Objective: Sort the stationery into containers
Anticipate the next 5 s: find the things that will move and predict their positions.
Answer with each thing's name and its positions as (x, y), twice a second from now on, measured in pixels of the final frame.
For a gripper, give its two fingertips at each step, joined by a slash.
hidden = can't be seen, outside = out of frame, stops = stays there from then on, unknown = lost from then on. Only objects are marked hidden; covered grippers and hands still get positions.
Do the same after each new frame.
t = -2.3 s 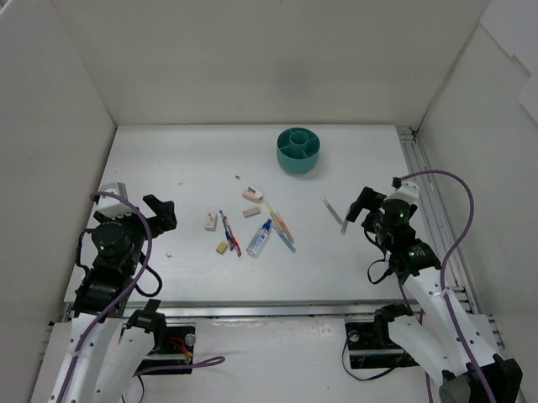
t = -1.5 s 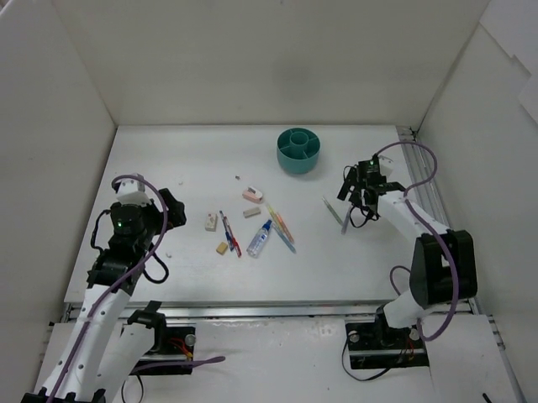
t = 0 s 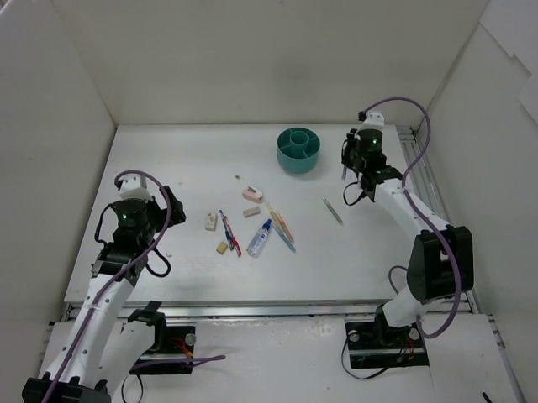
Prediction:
purple highlighter: (346, 165) hidden hidden hidden hidden hidden (314, 148) (314, 148) (314, 148) hidden hidden
green highlighter: (333, 211) (333, 211) (333, 211) (333, 211) (333, 211) (333, 211) (333, 211) (331, 201) (328, 158) hidden hidden
robot's left gripper: (150, 213)/(180, 203) (148, 207)/(177, 196) (148, 206)/(177, 196) (147, 206)/(177, 196) (151, 206)/(180, 197) (166, 218)/(193, 210) (168, 220)/(195, 212) (168, 221)/(195, 213) (167, 221)/(194, 213) (166, 210)/(194, 201) (166, 211)/(193, 201)
robot's right gripper: (347, 150)/(348, 151) (324, 111)/(325, 111) (311, 118)/(312, 118) (310, 140)/(315, 141) (309, 143)/(336, 142) (315, 201)/(339, 193) (324, 210)/(333, 207) (327, 206)/(328, 206) (325, 152)/(326, 152) (314, 124)/(315, 124) (310, 134)/(311, 134)

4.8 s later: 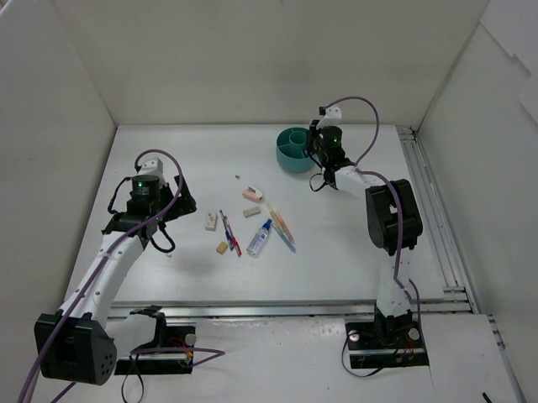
orange highlighter: (284, 227) (284, 227) (284, 227) (285, 226) (288, 226) (293, 223) (304, 217) (304, 217) (304, 217) (305, 215) (309, 202)
yellow highlighter: (274, 217) (274, 217) (274, 217) (275, 216) (278, 216) (283, 213) (293, 207) stops
blue highlighter: (284, 238) (284, 238) (284, 238) (285, 238) (287, 237) (291, 235) (299, 232) stops
robot's left gripper: (166, 211)/(194, 202) (167, 210)/(195, 201) (174, 210)/(201, 203) (184, 223)/(210, 217) (184, 222)/(210, 217) (184, 223)/(211, 218) (185, 224)/(212, 219) (187, 221)/(214, 217) (189, 220)/(215, 216) (186, 219)/(213, 215) (182, 217)/(209, 213)
robot's right gripper: (308, 132)/(309, 132) (306, 139)/(319, 140) (292, 155)/(319, 151) (280, 223)/(305, 213) (281, 231)/(305, 221) (285, 227)/(309, 219) (287, 216)/(311, 209) (306, 219)/(326, 214) (306, 227)/(323, 222) (302, 214)/(309, 212) (302, 206)/(303, 206)

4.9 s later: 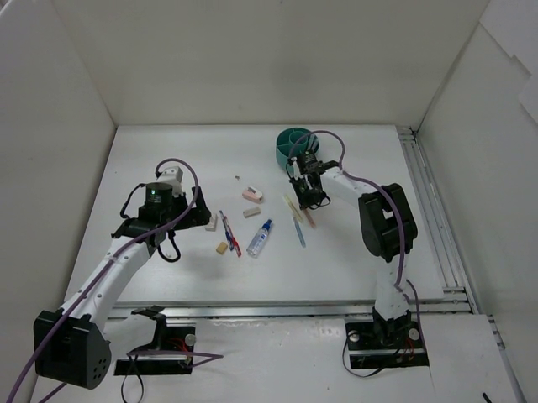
orange highlighter: (307, 214) (316, 158) (310, 141) (309, 140) (310, 151) (310, 154) (310, 154) (310, 154) (310, 154) (310, 154) hidden
blue highlighter: (299, 232) (299, 232) (299, 232) (299, 232) (299, 232) (299, 232) (299, 232) (296, 232) (291, 234) (282, 240) (282, 240)
robot's left gripper: (182, 217)/(210, 213) (181, 215)/(208, 210) (182, 205)/(209, 200) (188, 205)/(215, 201) (220, 190)/(247, 190) (267, 198)/(293, 197) (280, 198)/(303, 195) (285, 198)/(296, 196) (295, 199)/(296, 199) (305, 198)/(306, 198) (326, 148)/(327, 148)
robot's right gripper: (301, 208)/(302, 208) (310, 147)/(312, 147) (307, 124)/(308, 124) (306, 131)/(307, 131) (303, 140)/(328, 139) (355, 154)/(385, 165) (366, 178)/(396, 190) (368, 179)/(397, 191) stops

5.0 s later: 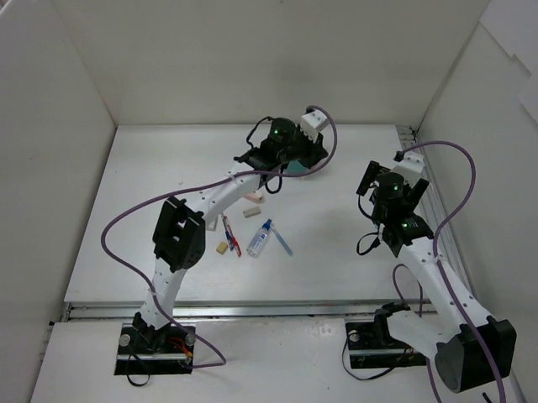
blue highlighter: (282, 240) (282, 240) (282, 240) (282, 240) (282, 240) (282, 240) (282, 240) (304, 229) (312, 155) (304, 136) (300, 134)
robot's left gripper: (327, 152)/(327, 152) (316, 127)/(316, 127) (319, 133)/(320, 134) (313, 135)/(320, 143) (289, 125)/(309, 141) (208, 203)/(236, 204) (180, 214)/(209, 210) (178, 216)/(207, 212) (171, 214)/(199, 207) stops
robot's right gripper: (370, 180)/(400, 192) (371, 183)/(401, 194) (369, 186)/(400, 196) (368, 184)/(398, 193) (338, 183)/(369, 184) (281, 232)/(305, 220) (274, 237)/(284, 231) (300, 222)/(301, 222) (314, 141)/(315, 140) (301, 124)/(302, 124) (299, 126)/(300, 126)

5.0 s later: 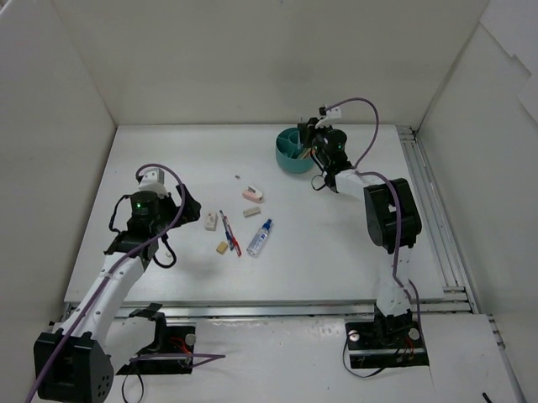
blue highlighter: (300, 133) (301, 143) (303, 148) (306, 149) (308, 149) (308, 149) (308, 149) hidden hidden hidden hidden
clear bottle with blue cap: (260, 238) (260, 238) (260, 238) (260, 238) (260, 238) (260, 238) (261, 238) (279, 190) (283, 132) (284, 126) (283, 132)
robot's left gripper: (172, 212)/(199, 204) (170, 210)/(197, 203) (170, 210)/(196, 203) (176, 212)/(202, 207) (180, 220)/(205, 215) (177, 229)/(201, 222) (174, 229)/(199, 221) (173, 231)/(199, 223) (175, 217)/(201, 210) stops
robot's right gripper: (299, 124)/(300, 124) (299, 135)/(303, 134) (297, 137)/(313, 135) (303, 139)/(330, 137) (271, 200)/(297, 198) (253, 229)/(278, 230) (257, 232)/(262, 232) (273, 192)/(281, 192) (276, 126)/(283, 124) (277, 117)/(283, 114) (273, 128)/(279, 124)

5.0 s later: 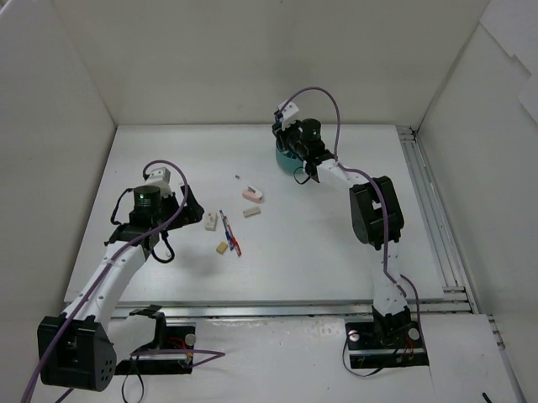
clear bottle with blue cap: (283, 133) (284, 141) (284, 146) (284, 146) (284, 146) (284, 146) (284, 146) (284, 146) (284, 146) hidden hidden
robot's left gripper: (176, 216)/(202, 210) (175, 215)/(201, 208) (176, 213)/(201, 207) (188, 221)/(214, 215) (201, 226)/(228, 221) (165, 235)/(193, 223) (164, 239)/(192, 228) (170, 234)/(198, 228) (176, 224)/(204, 220) (176, 221)/(204, 216) (181, 217)/(208, 214)
robot's right gripper: (273, 129)/(279, 126) (276, 141)/(283, 136) (277, 131)/(299, 121) (290, 155)/(315, 148) (276, 210)/(301, 197) (233, 253)/(251, 234) (240, 251)/(247, 243) (246, 240)/(247, 239) (288, 176)/(289, 174) (323, 140)/(323, 138) (329, 127)/(329, 125)

